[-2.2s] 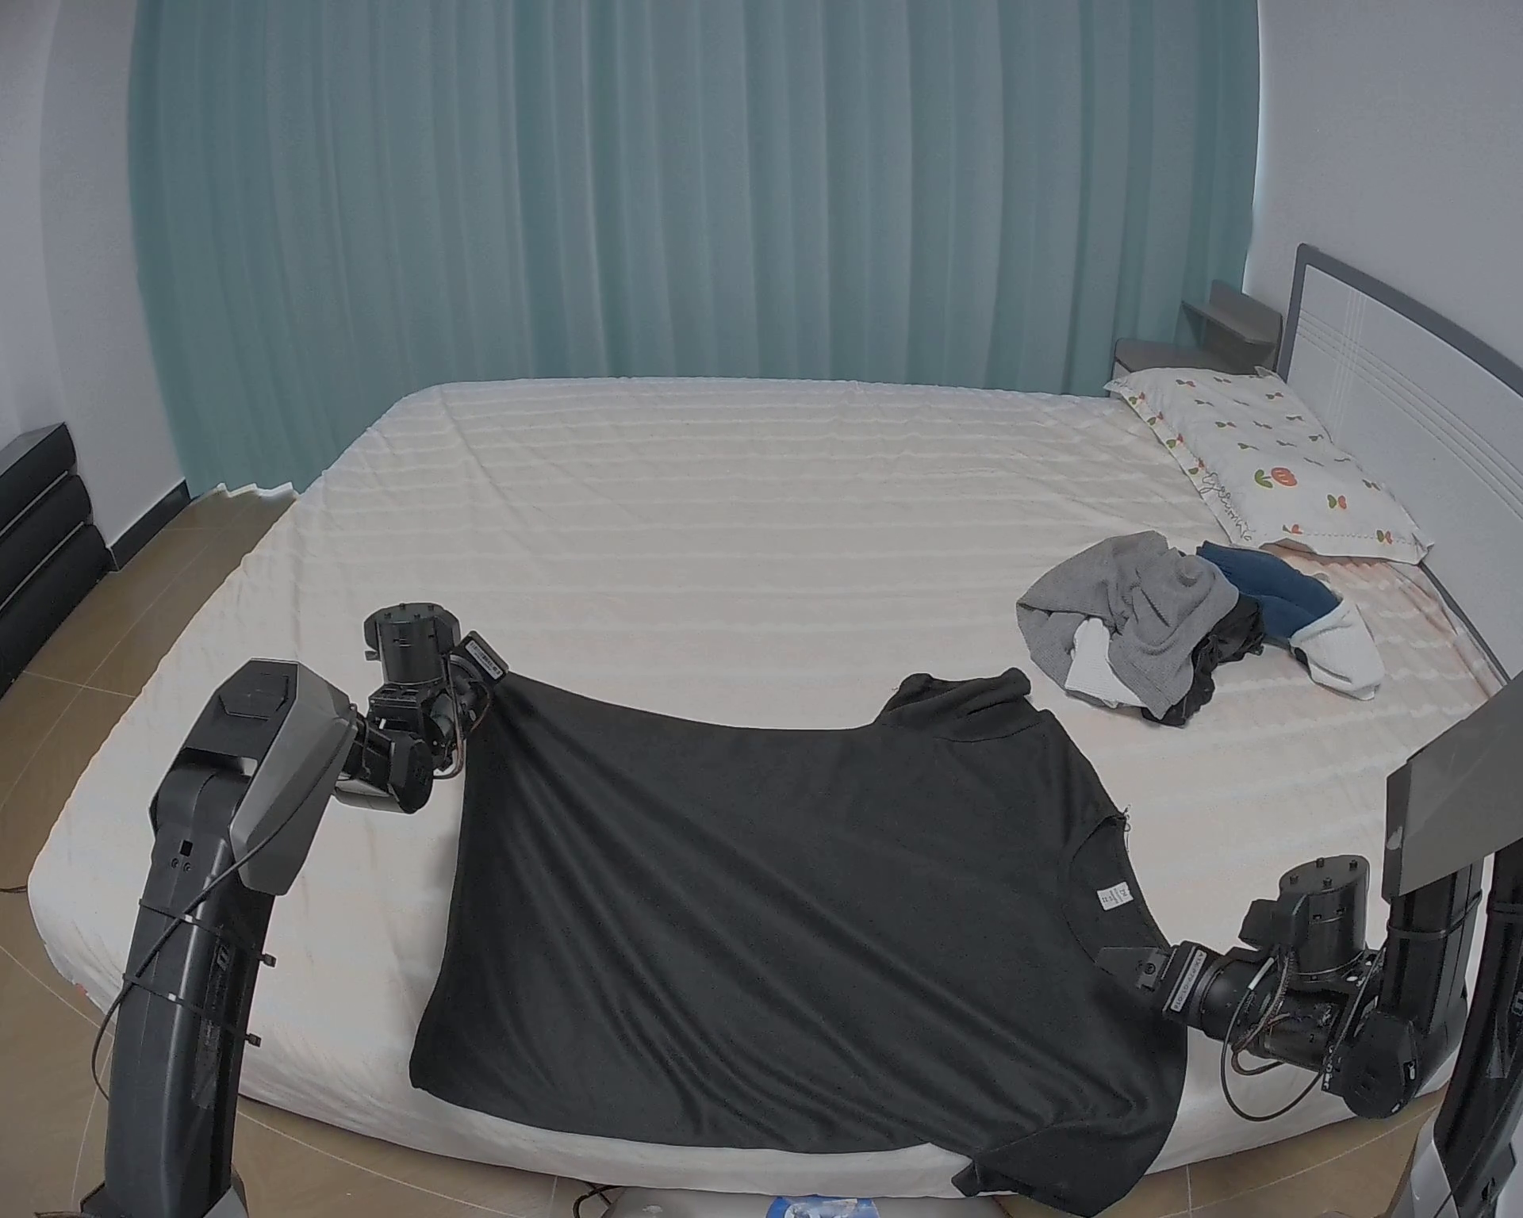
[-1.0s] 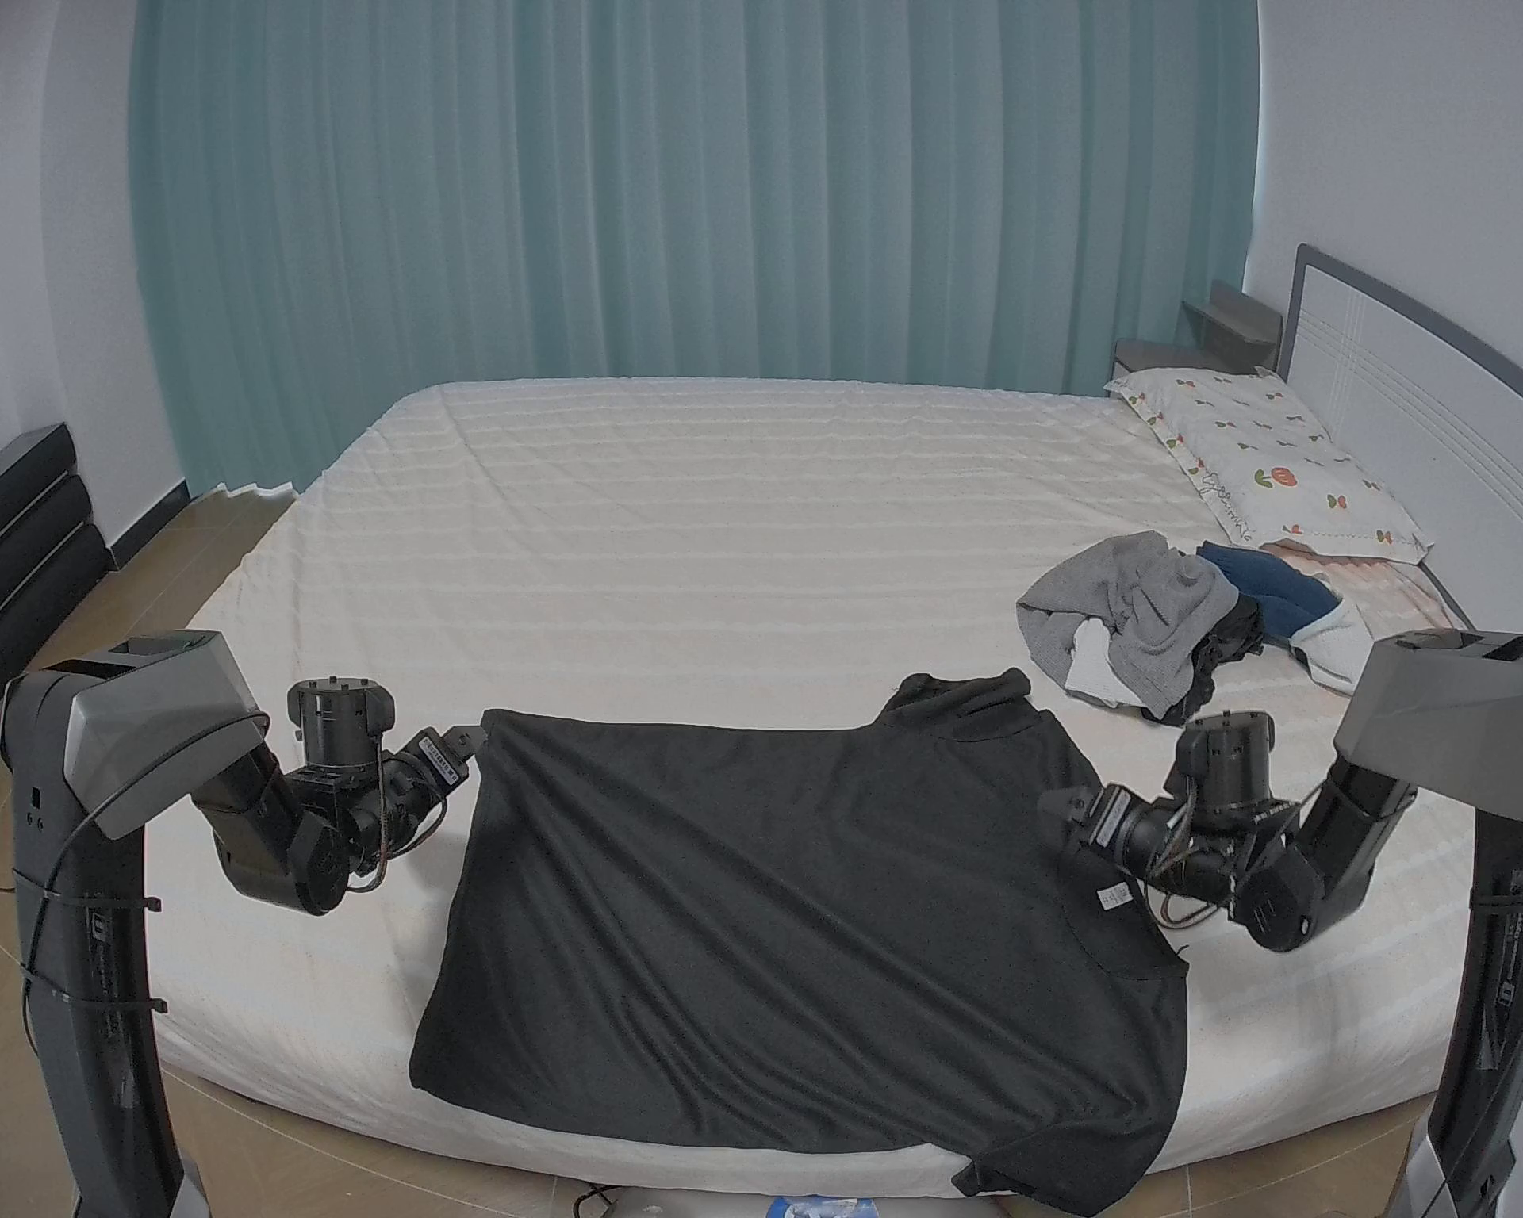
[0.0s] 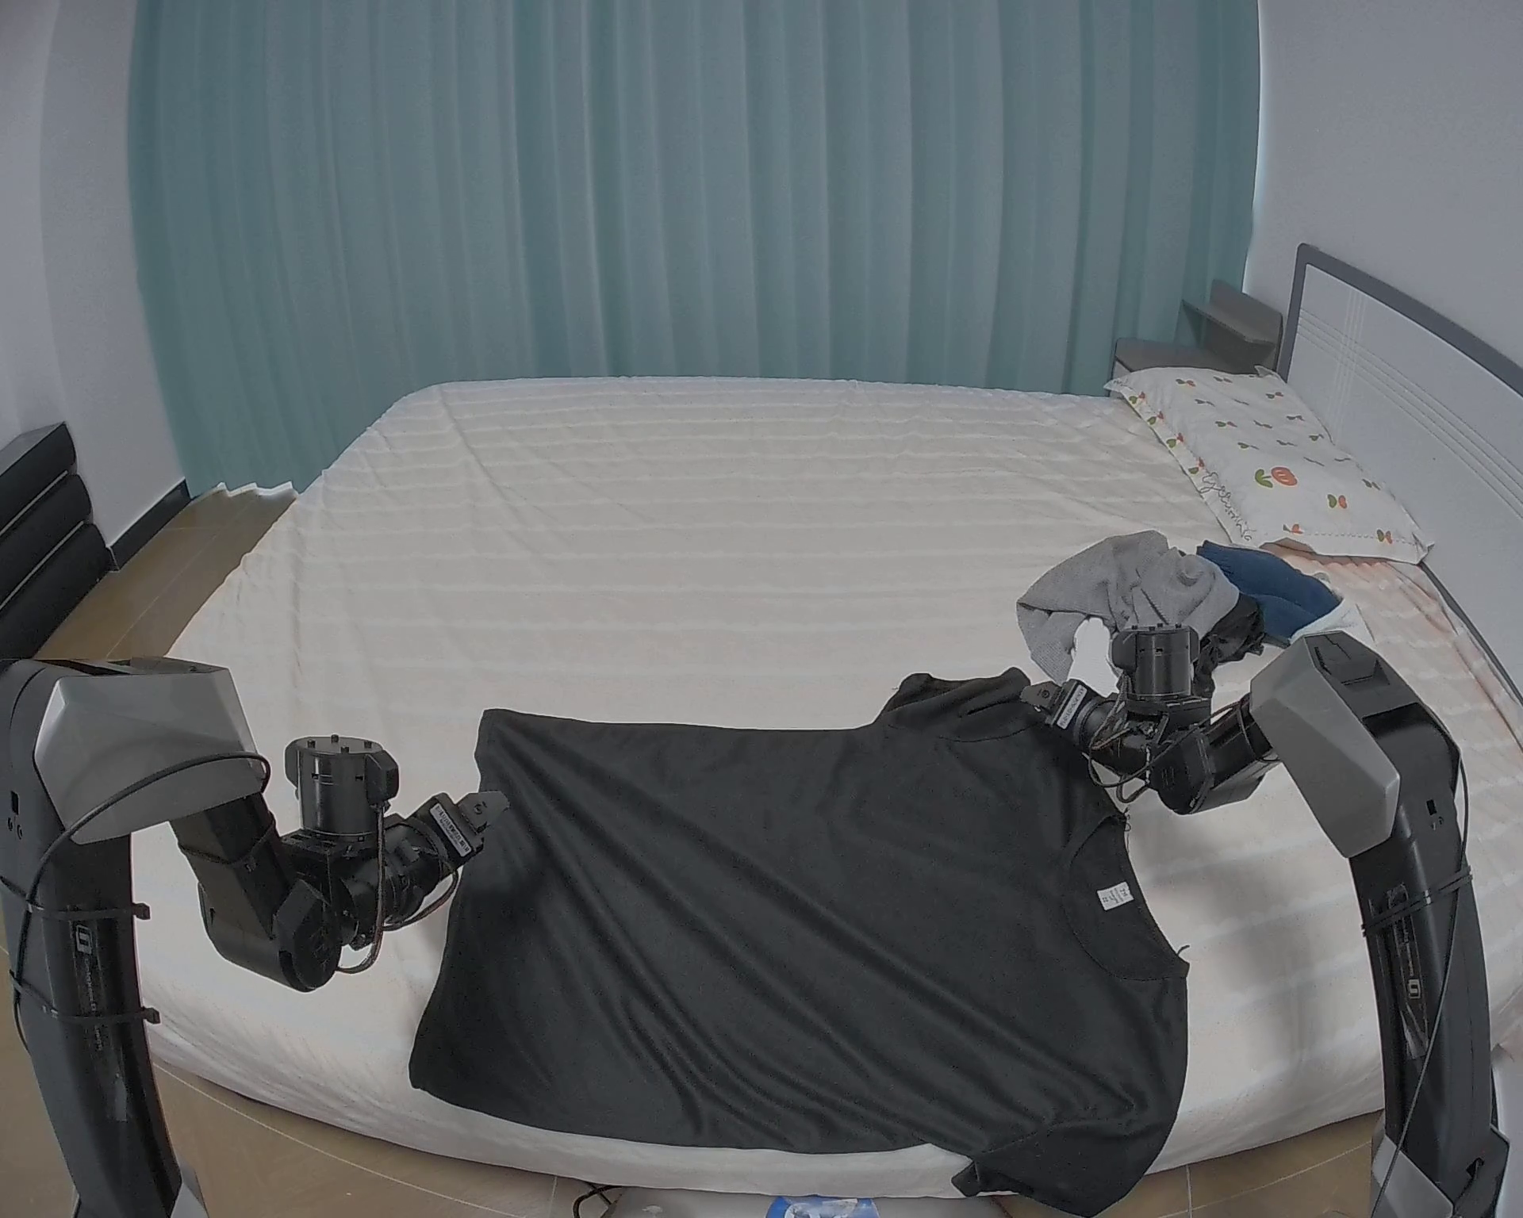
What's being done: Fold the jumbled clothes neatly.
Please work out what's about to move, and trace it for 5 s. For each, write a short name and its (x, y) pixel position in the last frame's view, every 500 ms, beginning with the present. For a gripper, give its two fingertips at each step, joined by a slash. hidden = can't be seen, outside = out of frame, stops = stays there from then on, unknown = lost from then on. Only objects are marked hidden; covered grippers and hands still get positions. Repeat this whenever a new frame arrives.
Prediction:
black t-shirt: (804, 937) (807, 935) (817, 926) (819, 921) (819, 921) (819, 921) (819, 915) (818, 890) (814, 871) (804, 874) (794, 877)
robot's left gripper: (430, 857)/(501, 800) (431, 867)/(503, 811) (434, 868)/(506, 812) (434, 870)/(506, 814) (430, 871)/(502, 815) (411, 884)/(484, 829) (409, 913)/(486, 861) (411, 952)/(491, 903) (417, 984)/(495, 932) (437, 991)/(518, 940) (402, 976)/(475, 918)
robot's right gripper: (1031, 688)/(1094, 732) (1074, 703)/(1077, 706) (1093, 670)/(1096, 672) (1097, 660)/(1100, 662) (1069, 666)/(1130, 705) (1127, 705)/(1188, 745) (1209, 753)/(1267, 795) (1205, 839)/(1264, 876) (1196, 894)/(1254, 928) (1180, 930)/(1241, 962) (1128, 967)/(1194, 991)

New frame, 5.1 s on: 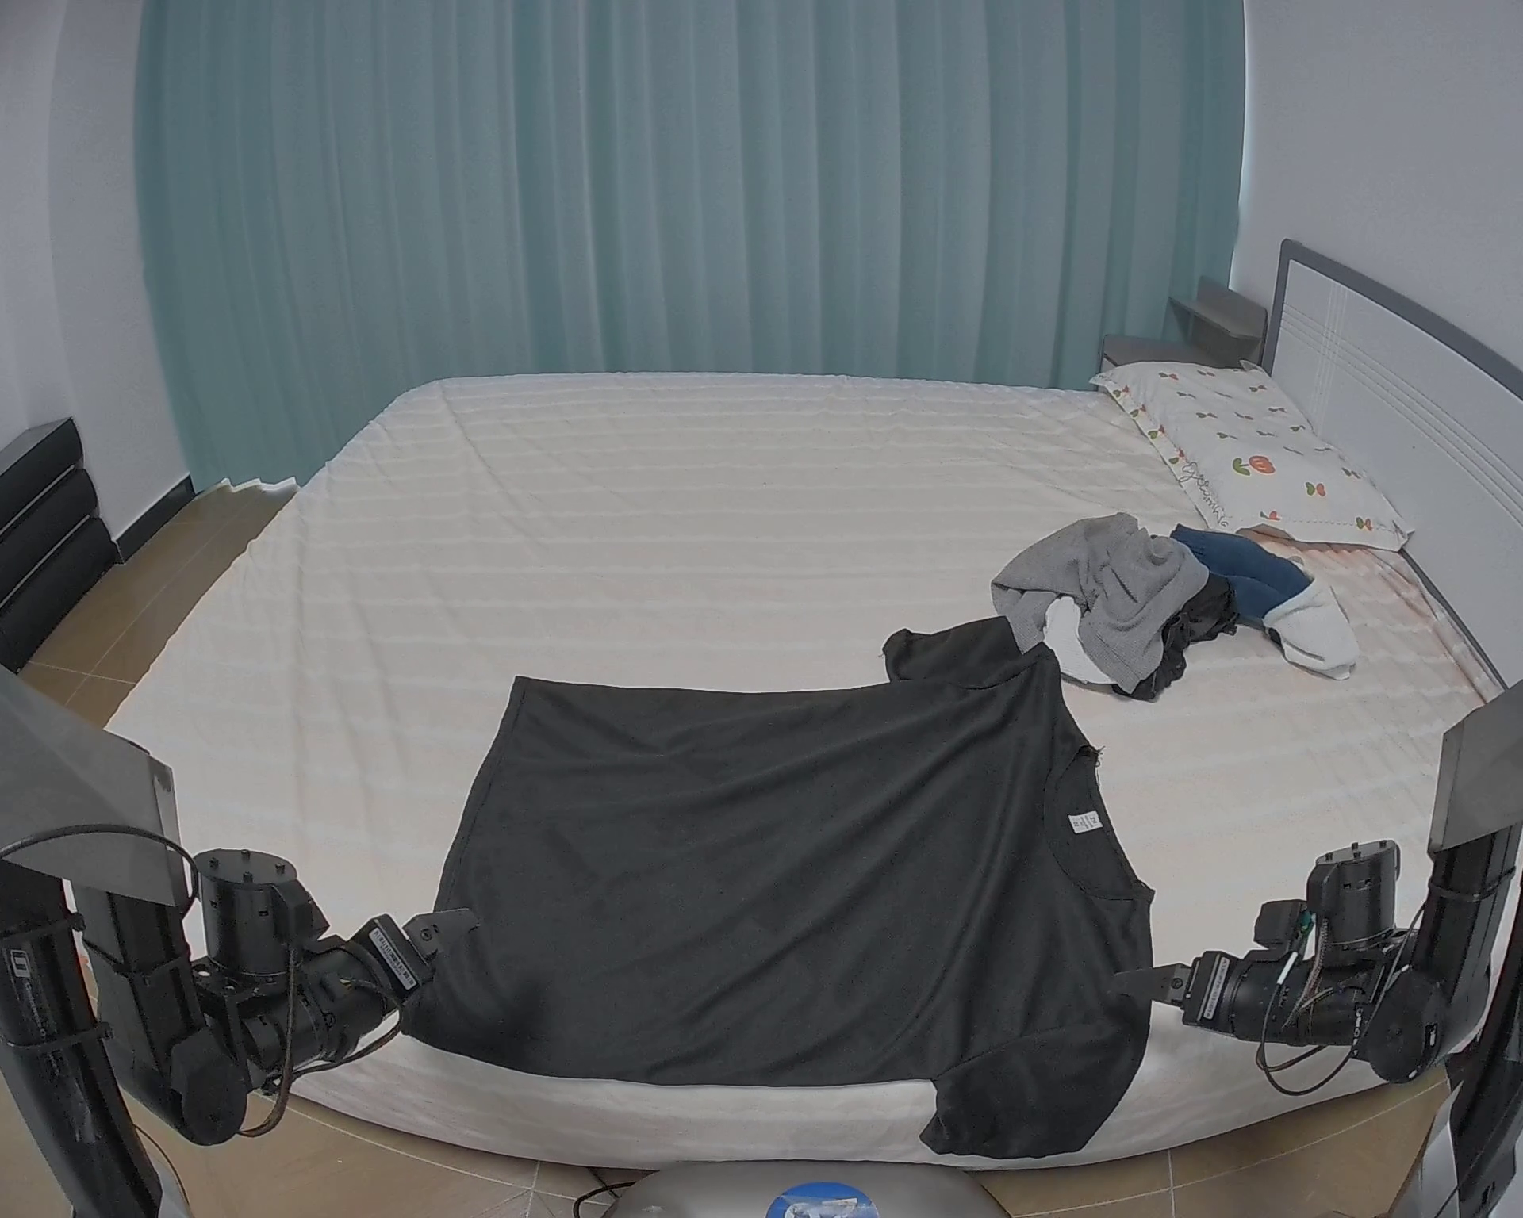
robot's left gripper: (399, 977)/(468, 919) (365, 969)/(428, 910) (365, 986)/(436, 939) (378, 1011)/(452, 979) (394, 1010)/(474, 989) (414, 1016)/(497, 994) (414, 1008)/(481, 985) (425, 985)/(429, 982) (425, 967)/(428, 965) stops
robot's right gripper: (1116, 972)/(1183, 994) (1090, 996)/(1162, 1014) (1083, 968)/(1153, 991) (1085, 967)/(1155, 990) (1083, 961)/(1153, 984) (1084, 958)/(1154, 981) (1082, 958)/(1153, 981) (1082, 945)/(1151, 969) (1083, 941)/(1150, 964) (1112, 889)/(1116, 891) (1082, 848)/(1137, 873)

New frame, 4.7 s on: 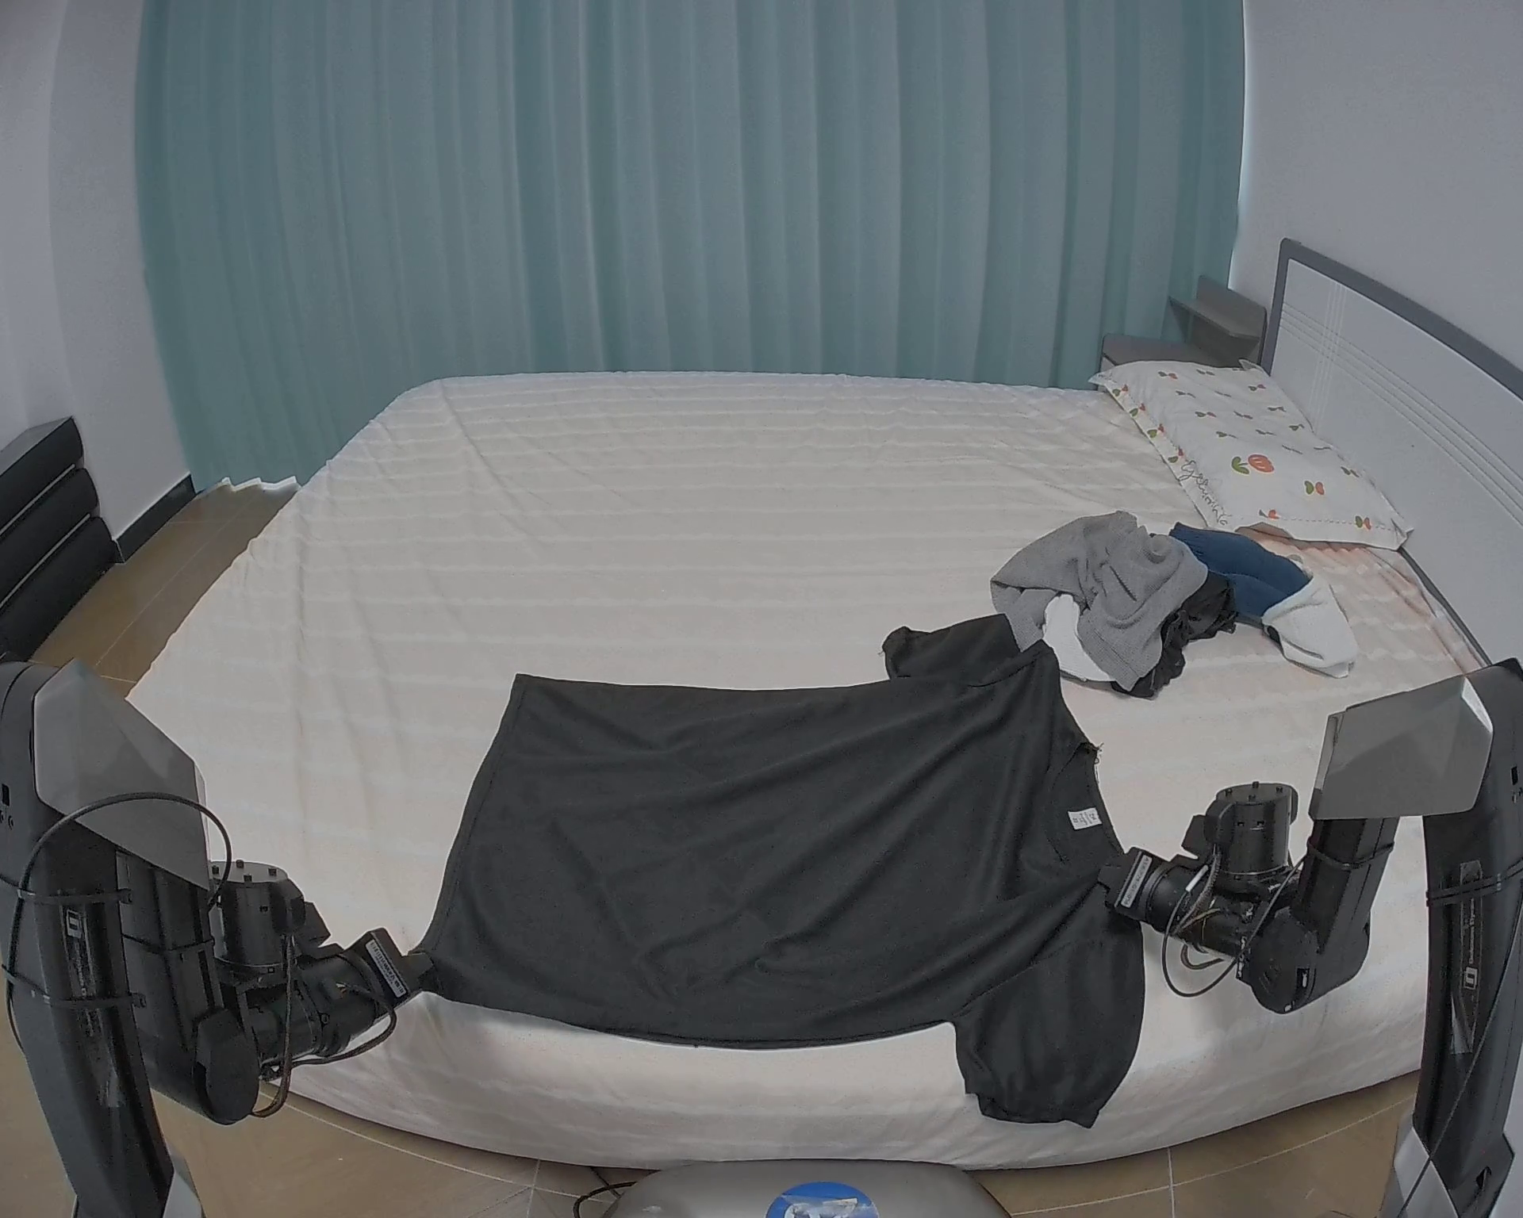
black t-shirt: (797, 859) (797, 858) (797, 857) (797, 856) (798, 857) (800, 861) (801, 867) (803, 882) (801, 904) (800, 930) (800, 948)
robot's left gripper: (423, 962)/(426, 959) (424, 968)/(427, 965) (424, 973)/(428, 970) (426, 974)/(429, 971) (426, 976)/(430, 974) (418, 985)/(422, 983) (400, 983)/(405, 981) (383, 1019)/(388, 1017) (372, 1060)/(378, 1060) (360, 1097)/(366, 1096) (348, 1131)/(354, 1131)
robot's right gripper: (1109, 858)/(1113, 860) (1098, 845)/(1165, 880) (1107, 940)/(1176, 962) (1073, 987)/(1146, 1001) (1118, 993)/(1122, 994) (1158, 995)/(1162, 996) (1168, 1057)/(1172, 1058) (1186, 1061)/(1190, 1061) (1190, 1093)/(1194, 1093) (1201, 1119)/(1206, 1119) (1209, 1129)/(1213, 1127)

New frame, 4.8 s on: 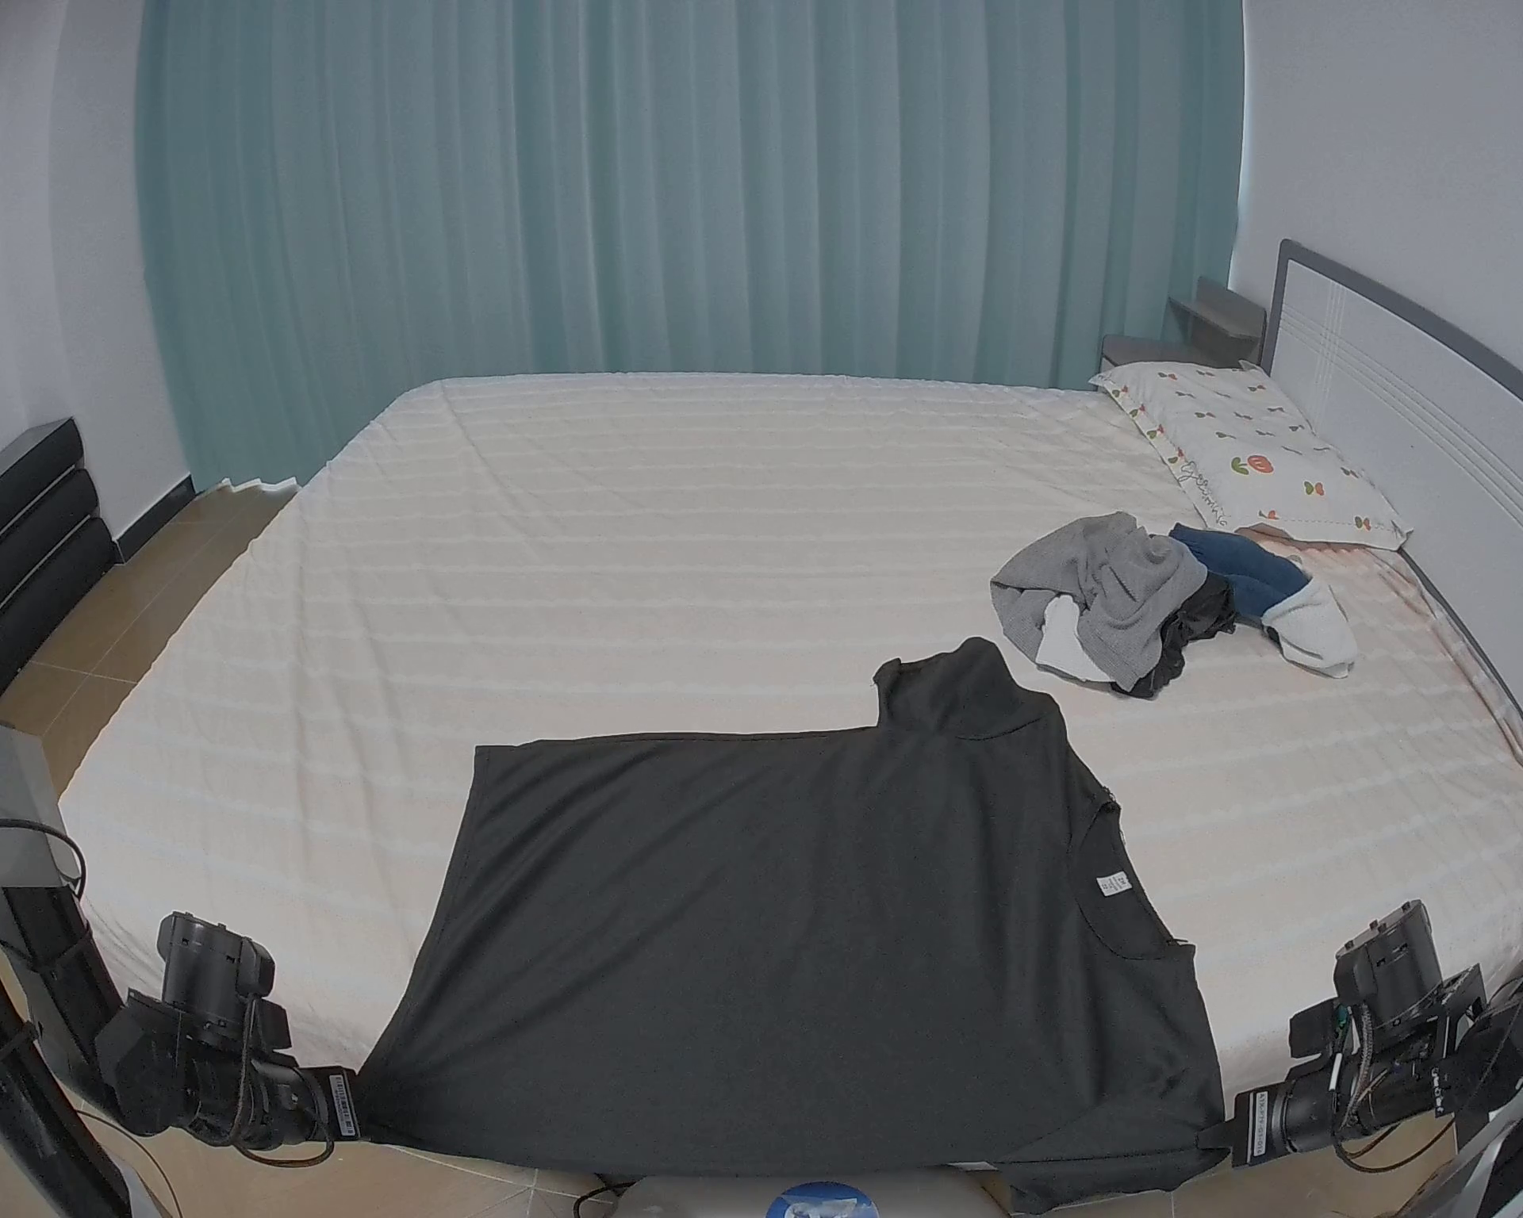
black t-shirt: (800, 947) (800, 949) (802, 909) (800, 899) stops
robot's left gripper: (354, 1114)/(360, 1113) (347, 1065)/(353, 1065) (370, 969)/(374, 966) (369, 967)/(373, 963) (354, 970)/(358, 966) (360, 964)/(364, 960) (387, 926)/(390, 923) (405, 923)/(408, 919) (411, 906)/(414, 901) (387, 935)/(440, 866) (380, 912)/(433, 833)
robot's right gripper: (1206, 1128)/(1211, 1127) (1207, 1105)/(1211, 1104) (1202, 994)/(1207, 995) (1206, 950)/(1211, 951) (1216, 957)/(1220, 958) (1210, 946)/(1214, 946) (1170, 888)/(1174, 889) (1146, 884)/(1150, 885) (1133, 885)/(1137, 886) (1104, 868)/(1154, 892) (1132, 826)/(1197, 875)

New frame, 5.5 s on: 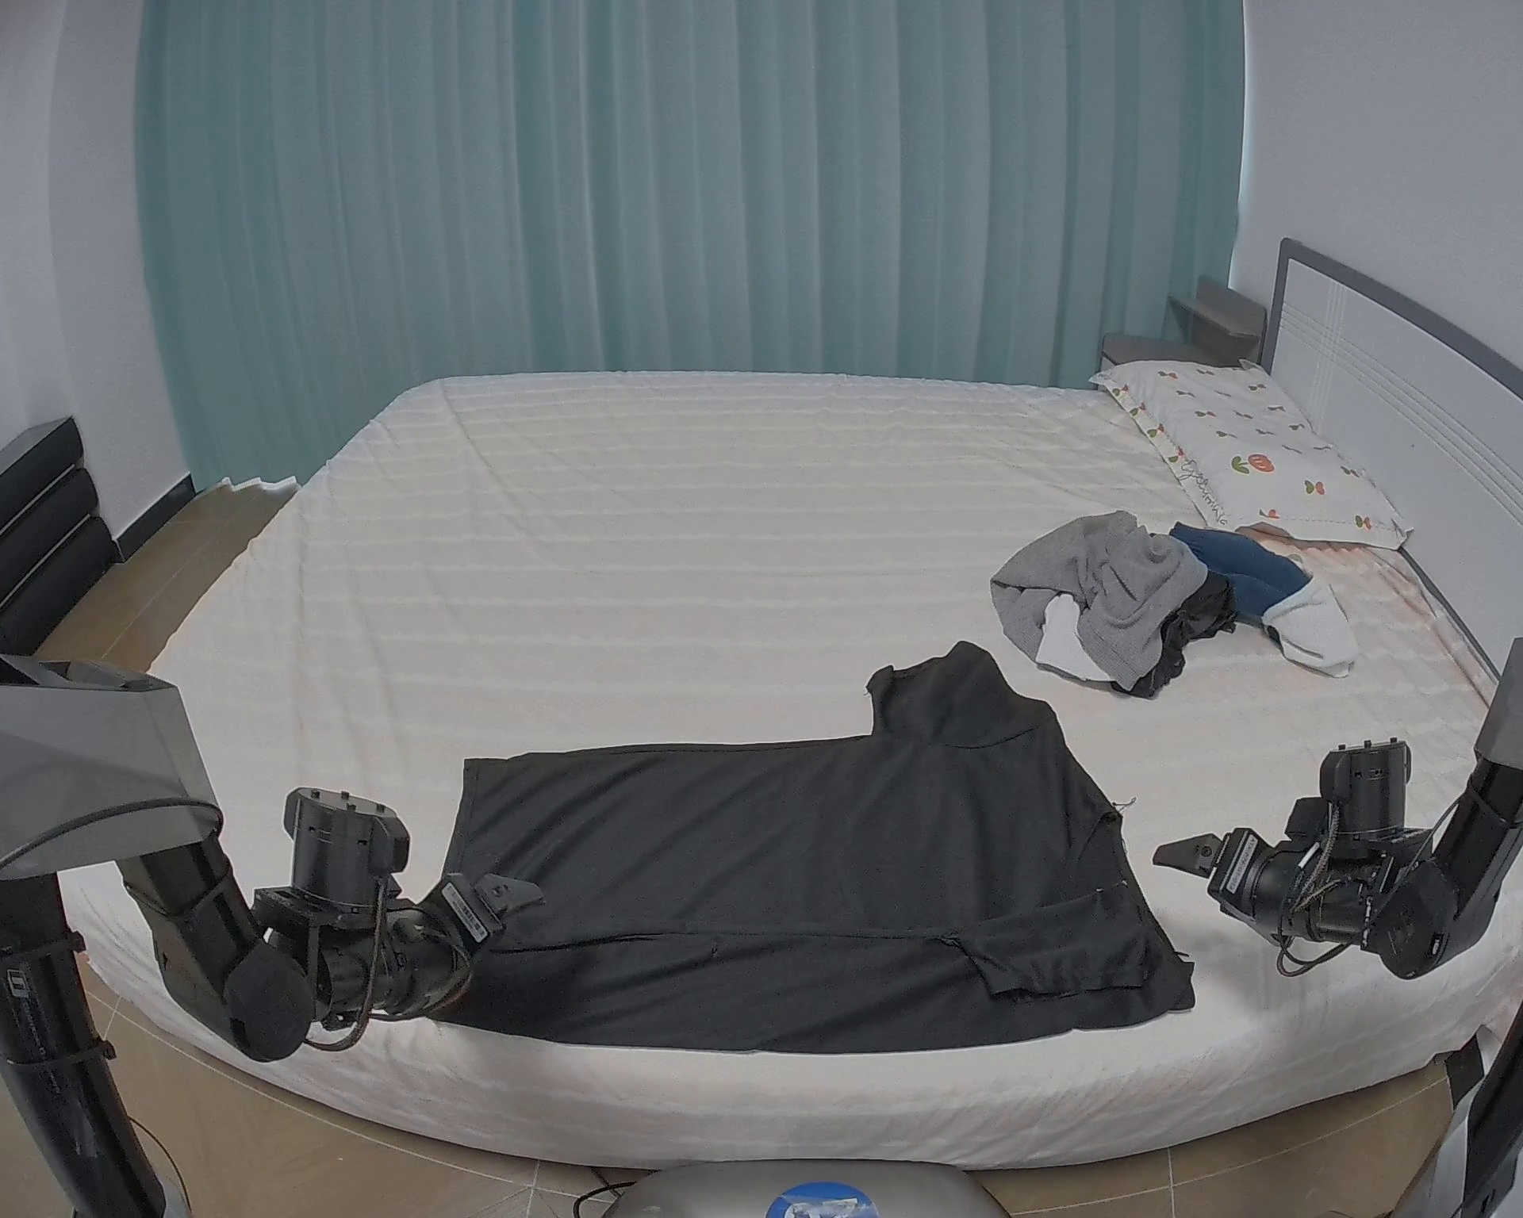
robot's left gripper: (468, 969)/(540, 899) (476, 953)/(556, 890) (441, 908)/(506, 834) (403, 887)/(454, 804) (416, 924)/(493, 875) (449, 906)/(460, 900) (445, 907)/(449, 904) (441, 909)/(445, 905) (427, 897)/(431, 893) (403, 927)/(464, 868) (371, 926)/(436, 856)
robot's right gripper: (1162, 847)/(1226, 896) (1163, 851)/(1228, 900) (1162, 854)/(1227, 903) (1155, 861)/(1221, 909) (1146, 871)/(1214, 917) (1126, 860)/(1194, 903) (1065, 865)/(1140, 896) (1099, 877)/(1104, 879) (1109, 851)/(1114, 853) (1075, 849)/(1135, 874) (1115, 816)/(1185, 861)

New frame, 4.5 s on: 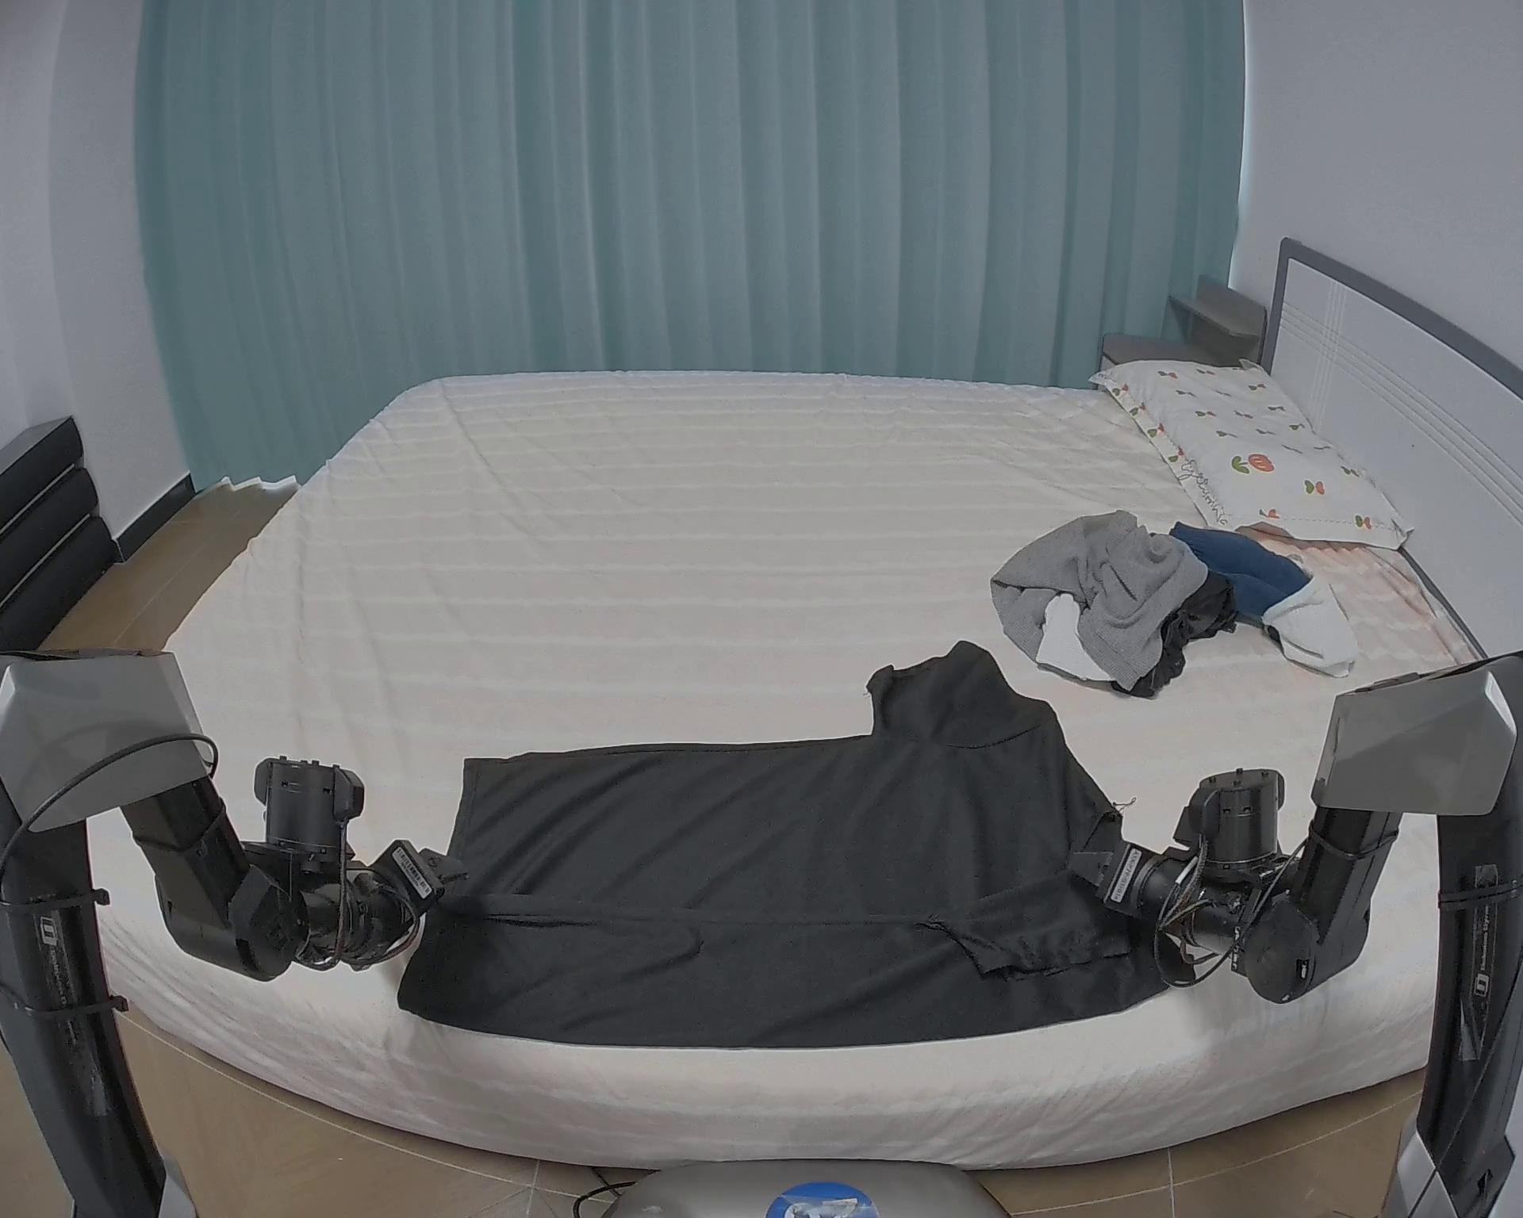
black t-shirt: (797, 885) (797, 885) (783, 885) (776, 899) (776, 940) stops
robot's left gripper: (403, 927)/(464, 868) (371, 926)/(436, 856) (367, 923)/(430, 847) (379, 907)/(440, 827) (375, 845)/(433, 765) (407, 819)/(469, 760) (425, 811)/(485, 756) (419, 815)/(481, 764) (443, 804)/(458, 792) (438, 793)/(441, 790) (434, 796)/(438, 792)
robot's right gripper: (1075, 849)/(1135, 874) (1115, 816)/(1185, 861) (1135, 803)/(1204, 851) (1119, 809)/(1190, 855) (1109, 819)/(1180, 864) (1108, 830)/(1181, 872) (1095, 837)/(1169, 878) (1082, 836)/(1156, 876) (1072, 816)/(1146, 857) (1027, 733)/(1101, 779) (1001, 699)/(1071, 744)

